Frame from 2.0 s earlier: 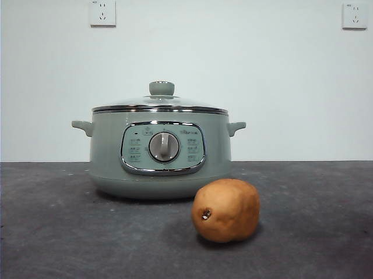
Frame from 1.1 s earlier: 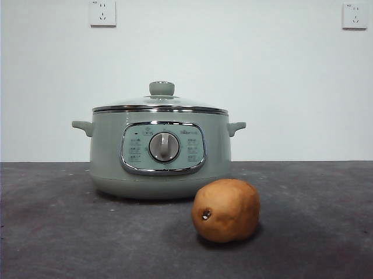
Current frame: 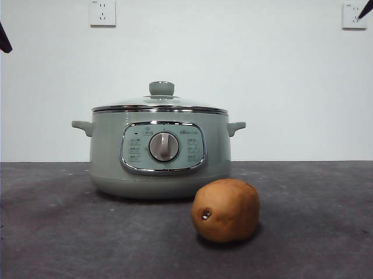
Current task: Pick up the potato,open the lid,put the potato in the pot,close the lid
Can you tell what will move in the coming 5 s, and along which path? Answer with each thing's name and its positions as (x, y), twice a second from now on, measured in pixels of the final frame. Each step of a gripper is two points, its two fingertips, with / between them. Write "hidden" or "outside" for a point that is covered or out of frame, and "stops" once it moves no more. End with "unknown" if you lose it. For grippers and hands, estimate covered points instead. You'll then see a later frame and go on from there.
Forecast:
brown potato: (226, 210) (226, 210) (226, 210) (226, 210) (232, 207) (277, 162) (346, 64) (358, 62) (357, 62) (356, 62) (351, 61)
left gripper: (0, 83)/(9, 52) (0, 104)/(21, 73) (0, 109)/(36, 78) (0, 108)/(39, 78) (1, 102)/(43, 72) (25, 83)/(70, 56) (102, 71)/(143, 52) (142, 84)/(180, 73) (142, 87)/(181, 78) (143, 90)/(181, 81) (146, 97)/(177, 92)
right gripper: (358, 19)/(372, 67) (311, 71)/(372, 120) (226, 103)/(315, 145) (184, 177)/(278, 206) (192, 194)/(276, 216) (251, 153)/(305, 162) (334, 53)/(363, 58) (363, 50)/(372, 58) (362, 51)/(372, 59) (361, 50)/(372, 59) (348, 49)/(372, 58)

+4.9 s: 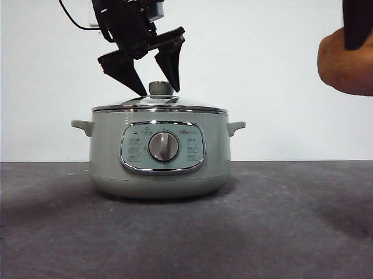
brown potato: (352, 61) (342, 57) (267, 57) (187, 72) hidden hidden hidden hidden hidden hidden hidden
glass lid with green knob: (160, 101) (160, 100) (132, 59) (77, 33) (65, 31) (64, 32) (65, 37) (89, 61) (126, 74) (152, 92) (159, 99)
left gripper: (146, 97)/(178, 92) (149, 94)/(173, 92) (121, 45)/(146, 45) (62, 15)/(89, 18) (49, 11)/(76, 15) (49, 12)/(76, 15) (52, 16)/(77, 19) (78, 41)/(104, 42) (114, 55)/(140, 54) (141, 78)/(166, 77) (148, 92)/(172, 91)
right gripper: (350, 49)/(372, 58) (329, 48)/(361, 54) (245, 47)/(291, 56) (170, 65)/(205, 77) (154, 113)/(185, 122) (149, 134)/(184, 141) (136, 108)/(189, 111) outside outside outside outside

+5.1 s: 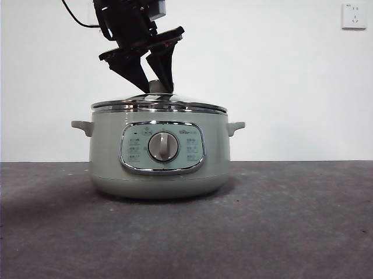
left gripper: (149, 94)/(172, 92) (150, 96)/(172, 95) (136, 96)/(172, 93) (107, 67)/(150, 57) (85, 37)/(130, 19) outside outside (0, 55)/(4, 27) outside outside outside

